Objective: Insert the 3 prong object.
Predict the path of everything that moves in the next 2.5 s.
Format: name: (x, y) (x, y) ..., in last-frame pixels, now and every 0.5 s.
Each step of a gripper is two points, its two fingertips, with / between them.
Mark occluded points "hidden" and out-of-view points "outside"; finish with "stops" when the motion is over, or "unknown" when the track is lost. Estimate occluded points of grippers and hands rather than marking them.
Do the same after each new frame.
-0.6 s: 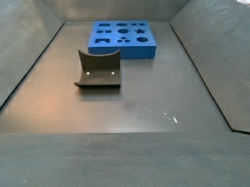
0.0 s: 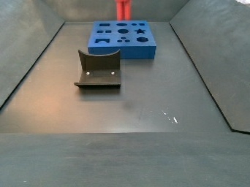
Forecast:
red three-prong peg: (123, 3) (120, 17) (122, 22) (124, 25) (122, 31) (122, 36)
gripper: outside (111, 16)/(130, 17) (113, 21)/(132, 22) (115, 24)/(134, 25) (112, 31)/(131, 32) (112, 37)/(132, 37)

